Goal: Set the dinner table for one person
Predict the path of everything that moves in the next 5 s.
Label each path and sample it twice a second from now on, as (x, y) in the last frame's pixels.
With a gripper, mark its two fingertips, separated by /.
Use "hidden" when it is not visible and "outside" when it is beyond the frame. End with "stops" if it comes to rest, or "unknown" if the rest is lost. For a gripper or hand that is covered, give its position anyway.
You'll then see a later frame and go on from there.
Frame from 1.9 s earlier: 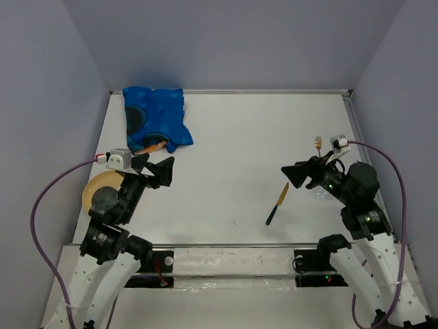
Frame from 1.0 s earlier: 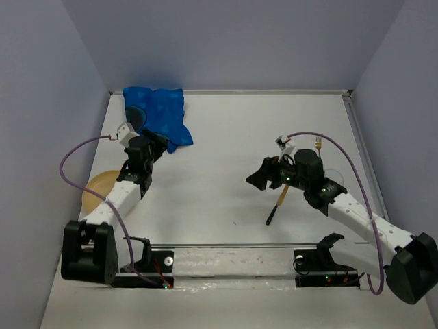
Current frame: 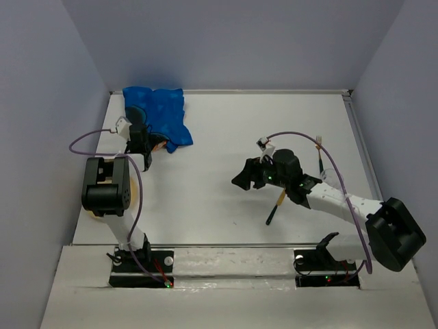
blue Mickey placemat: (156, 119) (156, 119) (156, 120) (154, 107) (193, 144) (207, 159) (205, 158) (205, 158) (214, 150) (207, 146) (208, 146)
robot's left gripper: (152, 135)/(152, 135) (148, 142)/(159, 127) (156, 134)/(157, 132) (148, 94)/(148, 94) (229, 100)/(229, 100) (227, 132)/(249, 137) (179, 187)/(195, 182) (180, 182)/(191, 176) (185, 154)/(185, 154) (162, 92)/(168, 88) (144, 149)/(162, 137)
robot's right gripper: (231, 181)/(241, 177) (225, 177)/(234, 173) (223, 174)/(233, 170) (227, 166)/(238, 162) (258, 156)/(272, 152) (271, 171)/(280, 171) (255, 179)/(268, 176) (256, 167)/(261, 165) (270, 158)/(270, 158) (264, 183)/(264, 183) (267, 181)/(269, 181)

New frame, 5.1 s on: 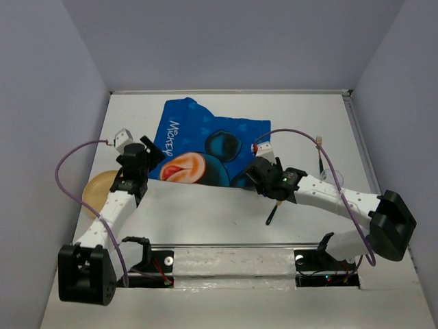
blue Mickey placemat: (209, 147) (209, 147) (209, 147) (209, 147) (209, 148) (205, 151) (211, 136) (202, 148) (197, 161) (196, 166) (198, 166)
robot's left gripper: (144, 161)/(159, 150) (143, 181)/(150, 173) (144, 179)/(150, 172) (147, 169)/(147, 169) (146, 150)/(146, 150) (152, 152)/(152, 152) (154, 147)/(154, 147) (138, 113)/(138, 113) (146, 137)/(146, 137) (155, 140)/(155, 140) (158, 140)/(158, 140)
robot's right gripper: (263, 182)/(275, 178) (257, 182)/(273, 178) (254, 184)/(269, 180) (266, 170)/(282, 170) (261, 161)/(271, 162) (261, 154)/(261, 154) (268, 112)/(283, 114) (262, 153)/(276, 155) (254, 181)/(265, 183) (253, 192)/(264, 193) (258, 191)/(258, 191)

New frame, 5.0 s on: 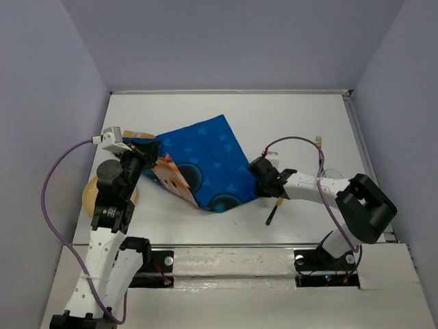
blue Mickey placemat: (198, 166) (211, 160) (235, 150) (230, 126) (230, 89) (226, 136) (225, 144) stops
robot's left gripper: (158, 140)/(158, 140) (155, 132)/(155, 132) (114, 92)/(114, 92) (142, 84)/(142, 84) (137, 65)/(137, 65) (157, 159)/(157, 159) (155, 170)/(155, 170) (153, 173)/(153, 173) (145, 177)/(156, 163) (124, 171)/(137, 154) (113, 193)/(124, 173)
robot's right gripper: (258, 191)/(258, 191) (271, 159)/(271, 159) (344, 99)/(344, 99) (323, 85)/(323, 85) (324, 72)/(324, 72) (296, 162)/(296, 162) (294, 176)/(294, 176) (296, 176)/(296, 176) (290, 174)/(303, 181) (278, 162)/(293, 167) (263, 169)/(278, 171)

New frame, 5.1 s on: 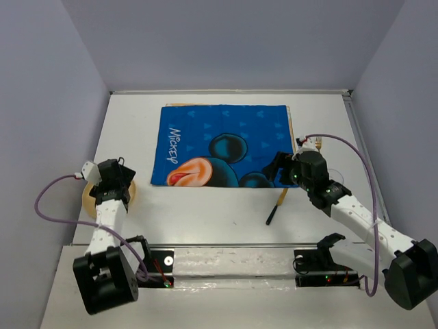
yellow plate: (109, 195) (109, 195) (112, 183) (160, 123) (209, 123) (216, 132) (221, 137) stops
robot's left gripper: (115, 192)/(126, 173) (120, 182)/(128, 170) (123, 170)/(123, 170) (183, 113)/(183, 113) (238, 130)/(238, 130) (244, 128)/(244, 128) (245, 139)/(245, 139) (235, 138)/(253, 144) (192, 115)/(218, 117) (158, 160)/(182, 162) (157, 161)/(180, 166)
robot's right gripper: (262, 170)/(278, 171) (259, 171)/(274, 172) (258, 172)/(273, 172) (264, 166)/(280, 167) (293, 157)/(310, 163) (294, 159)/(311, 165) (293, 160)/(310, 165) (286, 164)/(303, 169) (281, 184)/(297, 190) (267, 203)/(282, 207) (268, 212)/(276, 214)

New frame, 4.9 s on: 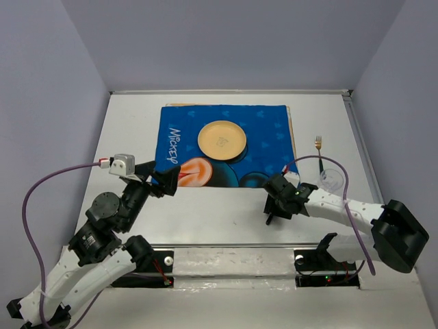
gold knife with dark handle: (277, 204) (276, 207) (270, 172) (261, 145) (259, 142) (259, 144) stops
robot's right gripper: (267, 211)/(277, 214) (274, 219)/(274, 219) (266, 191)/(266, 191) (263, 152)/(263, 152) (260, 153)/(260, 153) (261, 154)/(261, 154) (258, 153)/(262, 154) (258, 148)/(269, 149) (304, 158)/(315, 162) (314, 178)/(326, 184) (317, 173)/(320, 174)

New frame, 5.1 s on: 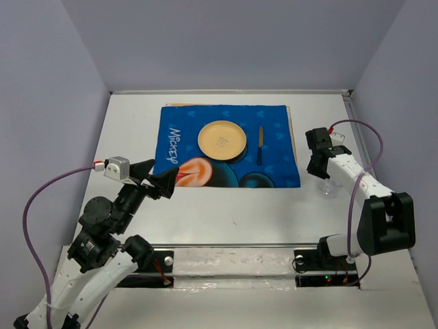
clear drinking glass: (333, 182) (334, 182) (335, 181) (331, 171) (301, 119) (282, 108) (278, 110) stops
robot's right gripper: (318, 174)/(320, 174) (321, 165)/(326, 168) (327, 169)/(333, 172) (331, 167)/(331, 167) (291, 113)/(291, 113) (276, 104)/(276, 104) (268, 109)/(271, 108) (270, 110)/(285, 110) (309, 156)/(320, 161) (316, 163)/(325, 168) (319, 165)/(319, 165)

